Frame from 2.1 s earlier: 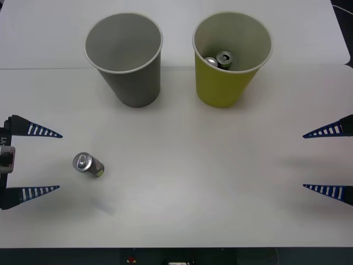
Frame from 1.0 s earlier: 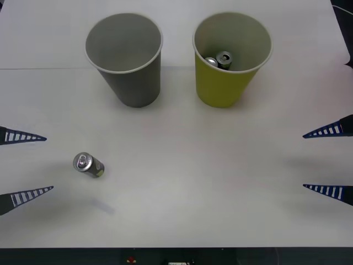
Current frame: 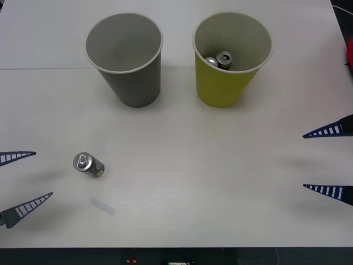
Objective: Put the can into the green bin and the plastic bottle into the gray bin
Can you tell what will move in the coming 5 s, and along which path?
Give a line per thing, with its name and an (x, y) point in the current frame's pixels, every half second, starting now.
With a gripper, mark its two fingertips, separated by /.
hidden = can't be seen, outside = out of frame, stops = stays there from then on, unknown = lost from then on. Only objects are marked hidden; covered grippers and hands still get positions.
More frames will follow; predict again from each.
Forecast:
black and green drink can: (89, 165) (89, 165) (89, 165) (89, 165) (88, 166) (87, 167) (81, 162) (84, 153) (92, 140) (108, 127) (129, 100)
robot's left gripper: (50, 194)/(34, 157) (62, 192)/(43, 161) (83, 184)/(64, 157) (100, 176)/(81, 152) (102, 171)/(90, 155) (97, 163)/(95, 161) (91, 159)/(90, 157) (93, 151)/(92, 149) (101, 139)/(100, 137) (119, 129)/(118, 127) (135, 103)/(133, 100)

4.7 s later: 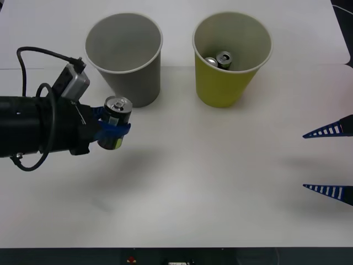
black and green drink can: (115, 123) (136, 88) (169, 59) (202, 30) (224, 20) (231, 33) (226, 68) (222, 76) stops
robot's left gripper: (125, 122)/(124, 120) (142, 90)/(140, 88) (176, 42)/(174, 40) (211, 10)/(209, 8) (237, 9)/(235, 7) (244, 23)/(232, 10) (240, 36)/(215, 4) (212, 49)/(191, 13) (176, 91)/(158, 47) (137, 132)/(127, 84) (101, 162)/(95, 112)

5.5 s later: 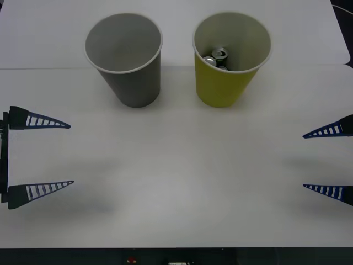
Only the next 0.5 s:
robot's left gripper: (70, 180)/(67, 130) (40, 199)/(43, 148)

